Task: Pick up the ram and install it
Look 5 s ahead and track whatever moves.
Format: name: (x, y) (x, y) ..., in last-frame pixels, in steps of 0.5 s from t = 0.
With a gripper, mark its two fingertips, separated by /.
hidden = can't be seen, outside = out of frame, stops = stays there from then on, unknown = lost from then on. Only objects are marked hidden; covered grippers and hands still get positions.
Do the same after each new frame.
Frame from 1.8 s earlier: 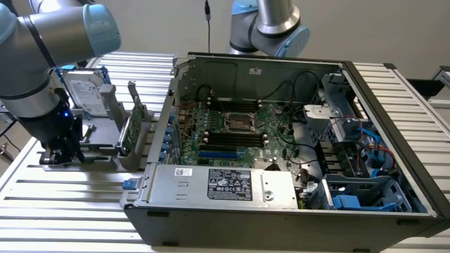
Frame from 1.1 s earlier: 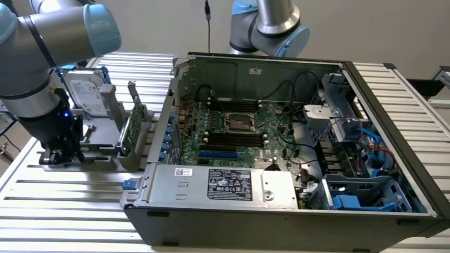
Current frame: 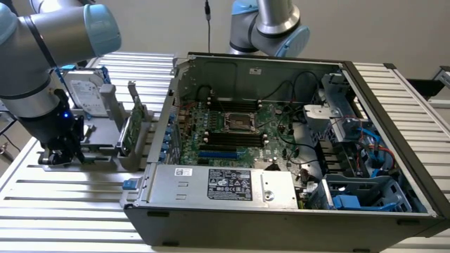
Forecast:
green RAM stick: (80, 159) (80, 159) (80, 158) (79, 157) (77, 156) (75, 153) (73, 150) (71, 147) (68, 143) (70, 139) (74, 134)
gripper: (79, 161)/(78, 162) (79, 161)/(78, 162) (79, 160)/(78, 162) (78, 159)/(77, 161) (77, 158)/(76, 159) (76, 156)/(75, 157) (74, 153)/(73, 154) (70, 148)/(69, 149) (67, 143)/(66, 144) (67, 139)/(66, 140) (71, 135)/(70, 136)

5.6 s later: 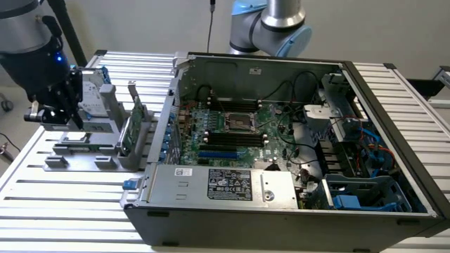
green RAM stick: (78, 127) (83, 119) (88, 112) (95, 104) (104, 98) (115, 93) (129, 92) (143, 91) (156, 91) (170, 91) (183, 92)
gripper: (77, 127)/(76, 128) (82, 120)/(81, 121) (88, 112)/(87, 114) (95, 104)/(94, 106) (104, 98)/(103, 99) (116, 94)/(115, 95) (129, 92)/(129, 93) (143, 91)/(143, 92) (157, 90)/(156, 92) (169, 90)/(169, 92) (182, 91)/(182, 93)

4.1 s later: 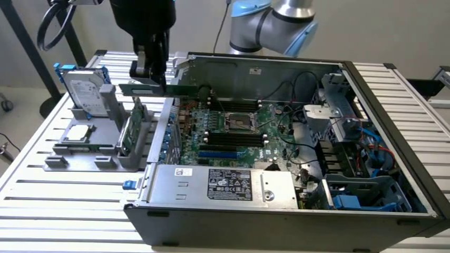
green RAM stick: (159, 91) (173, 91) (186, 92) (200, 93) (211, 93) (220, 92) (226, 91) (230, 90) (233, 92) (236, 94) (238, 96)
gripper: (159, 90)/(159, 92) (172, 90)/(171, 92) (185, 91)/(185, 93) (200, 93)/(200, 94) (212, 95)/(212, 96) (221, 94)/(221, 96) (226, 91)/(226, 93) (229, 90)/(229, 91) (232, 92)/(232, 93) (235, 94)/(235, 96) (237, 97)/(237, 98)

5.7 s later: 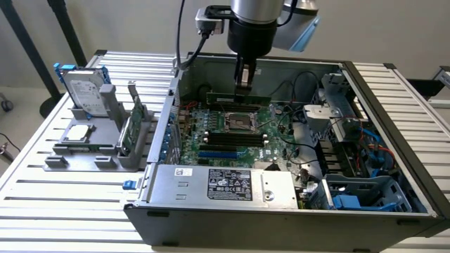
green RAM stick: (238, 99) (238, 100) (238, 101) (238, 102) (238, 102) (238, 104) (238, 107) (238, 110) (238, 113) (238, 116) (237, 119)
gripper: (237, 99)/(237, 101) (237, 101)/(237, 102) (237, 101)/(237, 102) (237, 101)/(237, 102) (237, 102)/(237, 103) (237, 105)/(237, 107) (236, 108)/(236, 109) (236, 110)/(236, 111) (236, 113)/(236, 114) (236, 116)/(236, 117) (236, 119)/(236, 120)

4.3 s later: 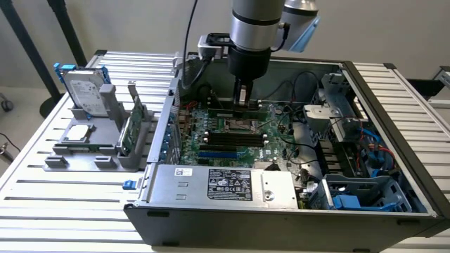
green RAM stick: (238, 115) (237, 118) (237, 121) (237, 123) (237, 125) (237, 127) (237, 129) (237, 130) stops
gripper: (236, 115)/(236, 116) (236, 118)/(236, 119) (236, 121)/(236, 122) (236, 124)/(236, 125) (236, 126)/(236, 127) (236, 128)/(235, 129) (236, 129)/(235, 130) stops

